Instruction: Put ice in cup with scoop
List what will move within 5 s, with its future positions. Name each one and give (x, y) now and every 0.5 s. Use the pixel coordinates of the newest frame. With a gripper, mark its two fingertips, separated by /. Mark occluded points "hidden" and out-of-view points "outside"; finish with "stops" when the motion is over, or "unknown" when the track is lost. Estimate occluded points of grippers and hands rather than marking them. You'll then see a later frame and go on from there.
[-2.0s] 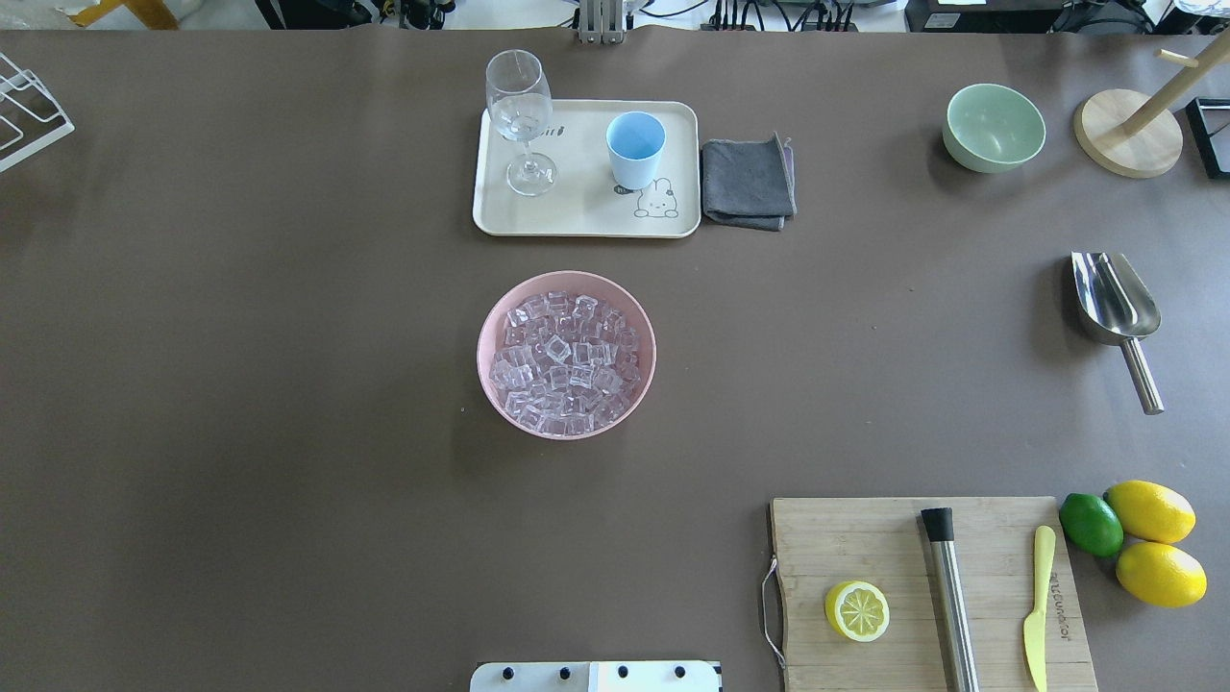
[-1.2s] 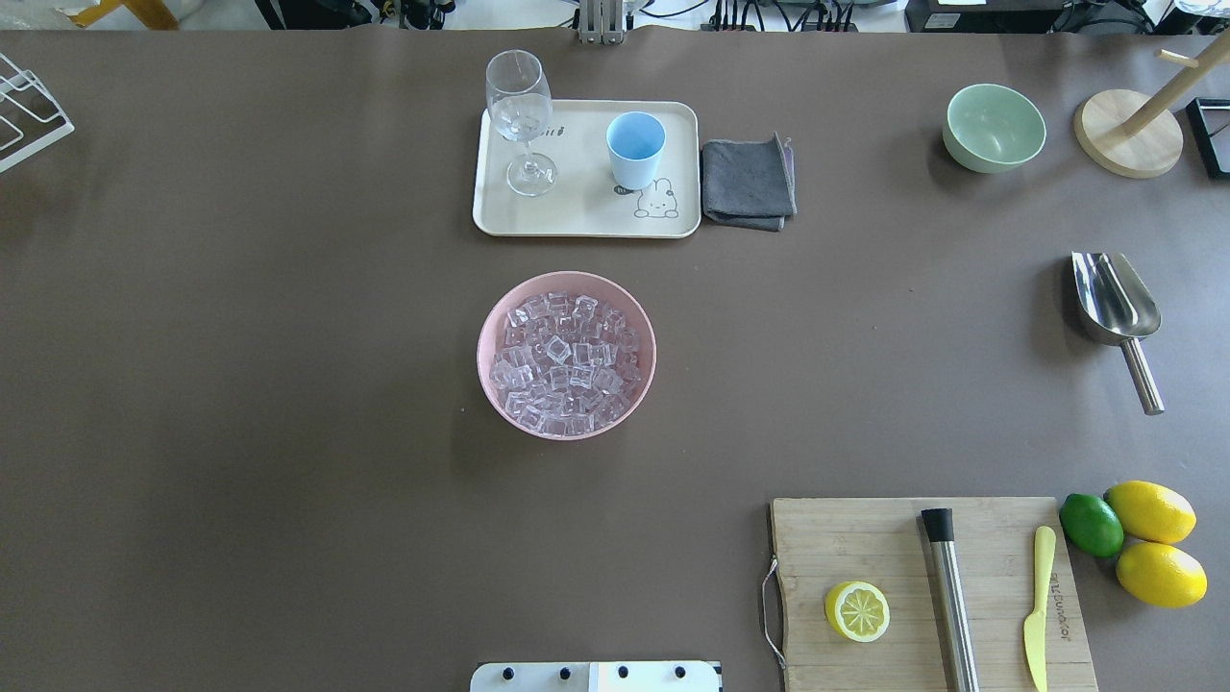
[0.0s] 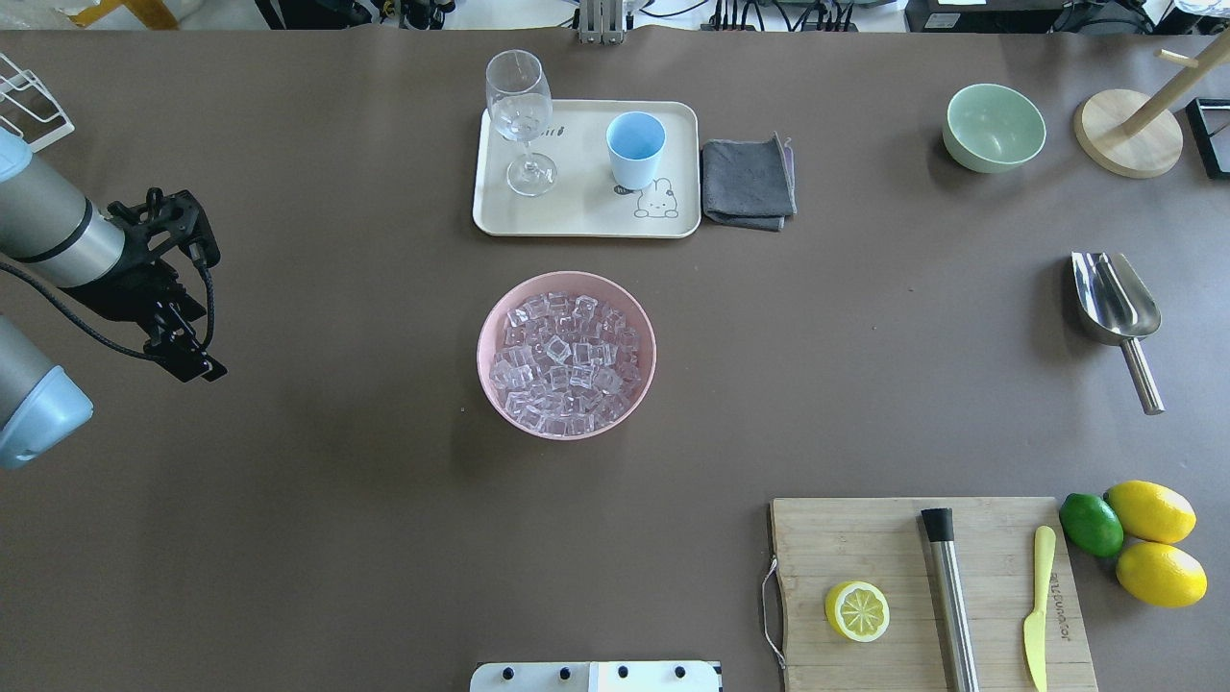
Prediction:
left gripper: (202, 308)/(198, 315) (268, 303)/(266, 309) (322, 309)/(320, 317) (383, 320)/(383, 328) (429, 335)/(429, 342) (471, 352)/(471, 357) (479, 352)/(479, 359) stops
right gripper: outside outside (1190, 351)/(1217, 338) (1142, 358)/(1209, 357) (1118, 367)/(1192, 368) (1103, 377)/(1173, 377) (1111, 387)/(1166, 386) (1122, 390)/(1157, 386) (1124, 398)/(1158, 393) (1129, 405)/(1161, 399) (1156, 389)/(1184, 374)

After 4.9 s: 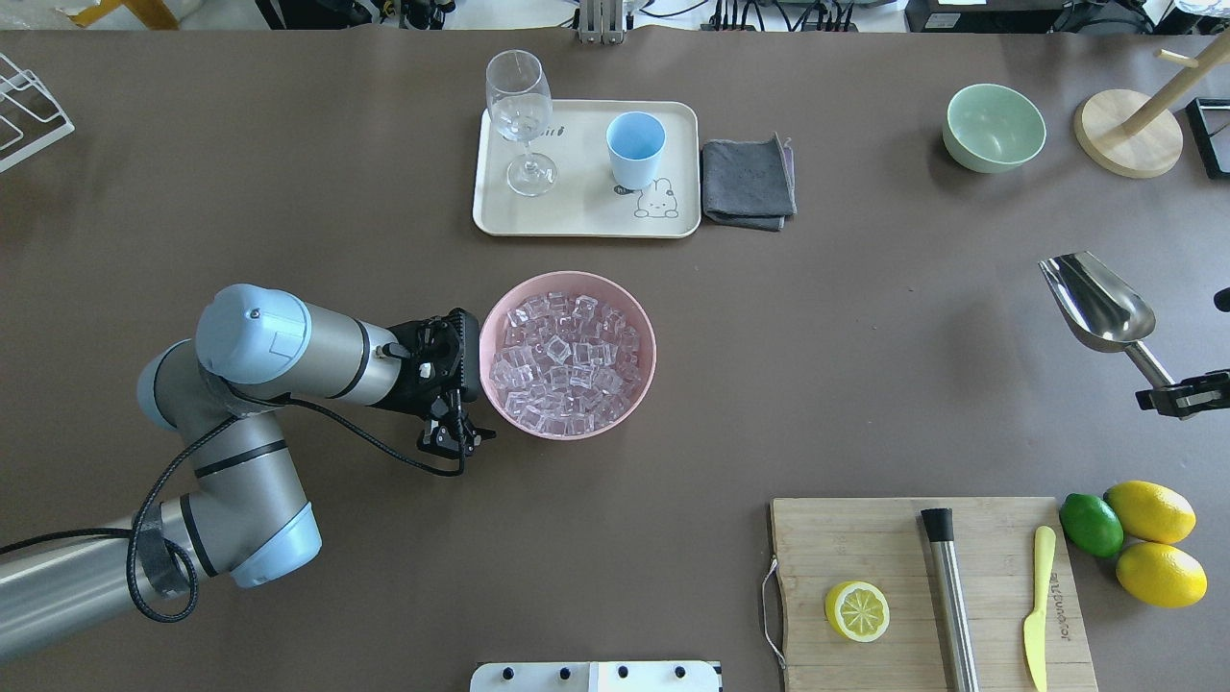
metal scoop: (1109, 319) (1100, 280) (1040, 245) (925, 236) (809, 250) (734, 270) (663, 292) (655, 345) (646, 356) (636, 357) (622, 358)
right gripper: (1149, 404)/(1178, 390) (1174, 352)/(1198, 331) (1142, 301)/(1157, 277) (1038, 270)/(1045, 245) (912, 267)/(914, 242) (816, 279)/(814, 254) (725, 292)/(719, 267) (706, 326)/(692, 305) (696, 335)/(680, 314) (683, 336)/(667, 315) (669, 342)/(658, 321)

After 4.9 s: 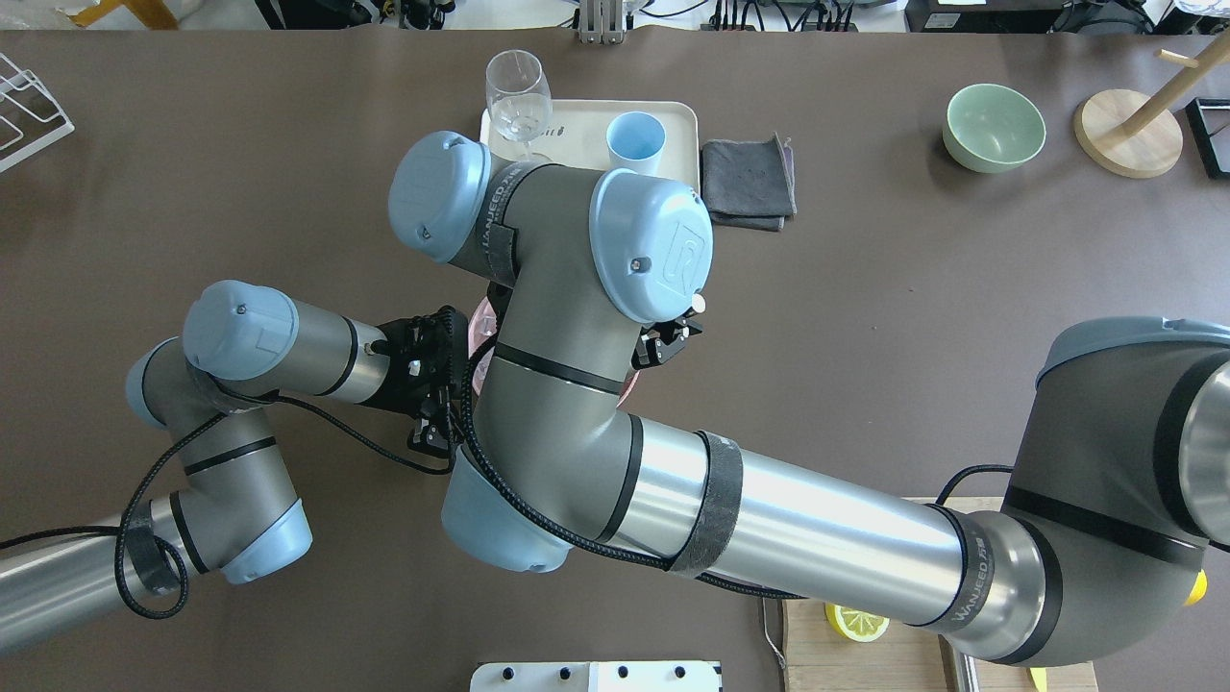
metal scoop: (623, 356) (621, 366) (618, 374) (613, 371) (602, 371) (597, 368) (592, 366) (588, 364) (592, 354) (606, 333) (622, 307)
clear ice cube: hidden hidden (507, 394) (501, 390) (494, 390) (494, 392) (492, 397) (490, 402) (486, 424) (482, 461) (482, 461)
clear ice cube: hidden hidden (522, 409) (519, 408) (511, 406) (508, 404) (506, 406) (504, 410) (499, 435) (488, 484) (488, 484)
small heap of clear ice cubes: hidden hidden (551, 369) (545, 367) (540, 367) (543, 367) (542, 366) (539, 364) (546, 355) (563, 334) (583, 305)
right gripper: (669, 336)/(655, 315) (671, 356)/(663, 335) (672, 373)/(670, 352) (666, 373)/(665, 352) (659, 375)/(658, 354) (661, 375)/(661, 355) (666, 377)/(666, 357) (671, 379)/(671, 359) (682, 372)/(683, 351) (699, 353)/(701, 333) (714, 337)/(720, 316)

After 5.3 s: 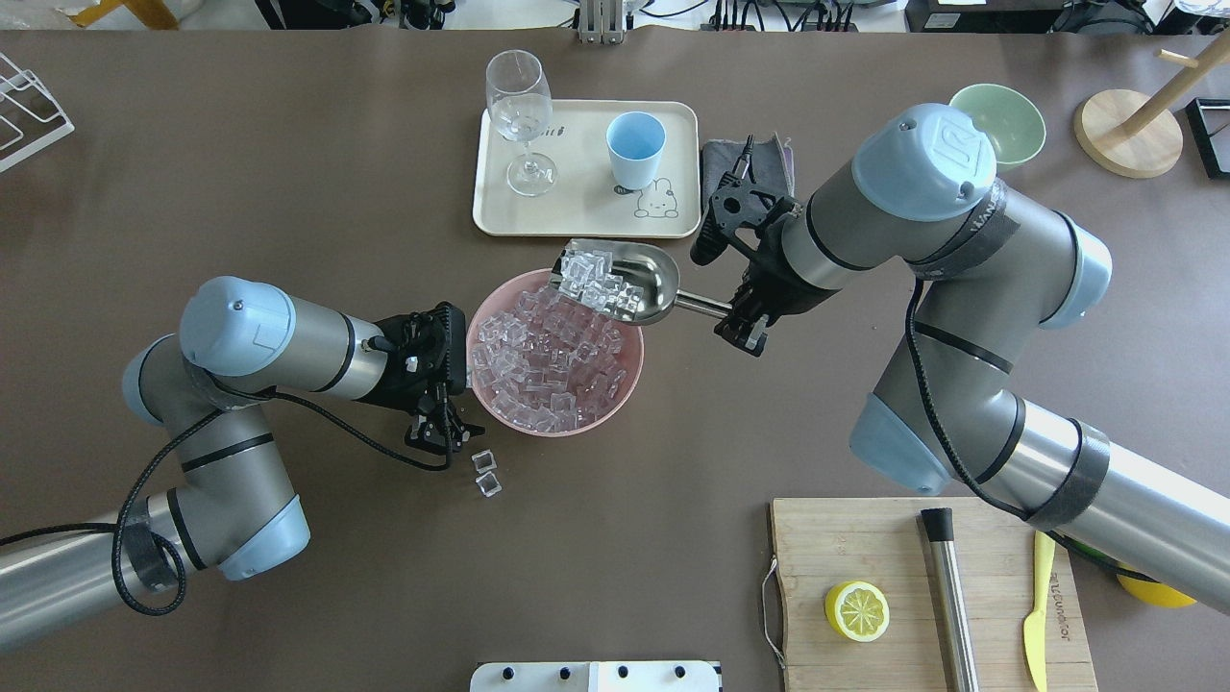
metal scoop: (636, 286) (684, 210) (707, 173) (719, 149) (715, 146) (710, 142) (705, 138) (702, 136) (707, 137) (729, 143) (881, 178)
small heap of clear ice cubes: (598, 283) (648, 206) (670, 164) (684, 136) (684, 135) (680, 132) (673, 131) (654, 133) (629, 135) stops
left gripper: (469, 352)/(469, 359) (464, 350)/(464, 358) (446, 339)/(445, 347) (415, 320)/(413, 327) (355, 283)/(353, 290) (302, 272)/(298, 280) (267, 279)/(263, 286) outside outside outside outside
right gripper: (726, 323)/(734, 302) (774, 255)/(784, 234) (783, 216)/(792, 197) (783, 188)/(793, 170) (773, 179)/(783, 162) (760, 168)/(769, 151) (752, 159)/(759, 142) (753, 150)/(759, 133) (761, 147)/(764, 129) (781, 154)/(786, 137) (922, 203)/(933, 188)

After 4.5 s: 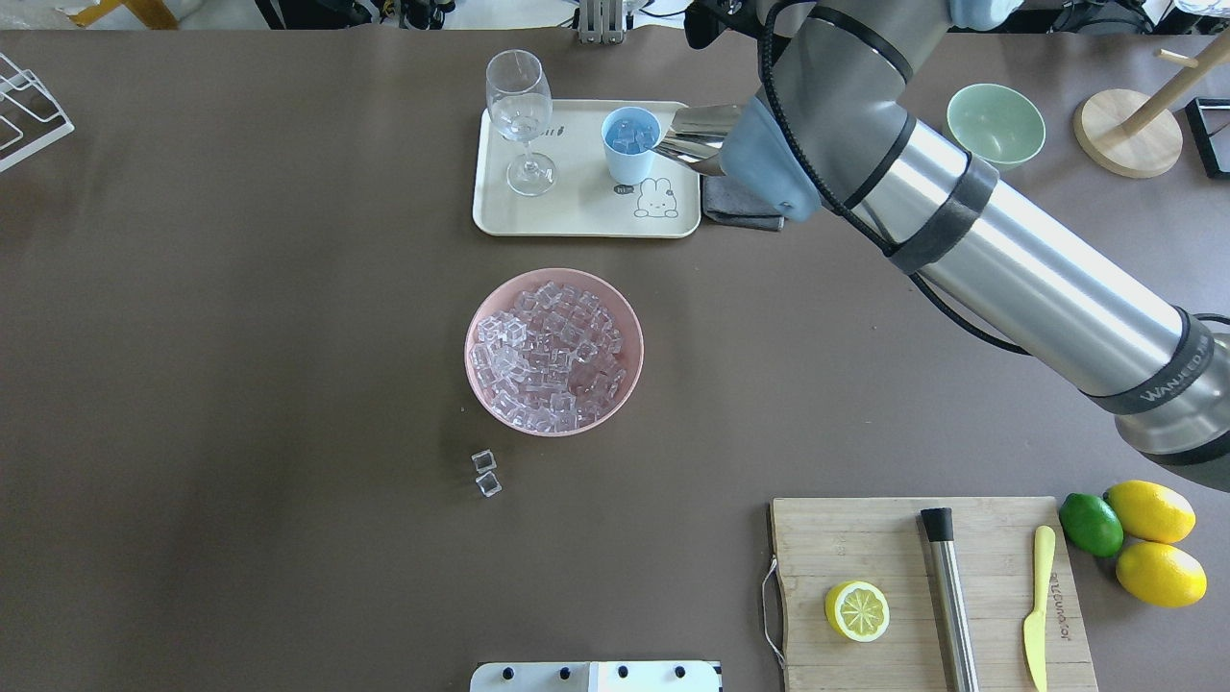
metal scoop: (715, 140) (868, 175) (1020, 210) (1169, 245) (1191, 279) (1184, 301) (1172, 312) (1166, 325) stops
right gripper: (769, 150)/(773, 133) (909, 198)/(919, 184) (1050, 247)/(1066, 235) (1186, 295)/(1209, 286) (1208, 331)/(1228, 321) (1201, 351)/(1222, 341) (1187, 357)/(1208, 347) (1168, 374)/(1189, 366) (1155, 350)/(1170, 335) (1144, 309)/(1151, 284) outside

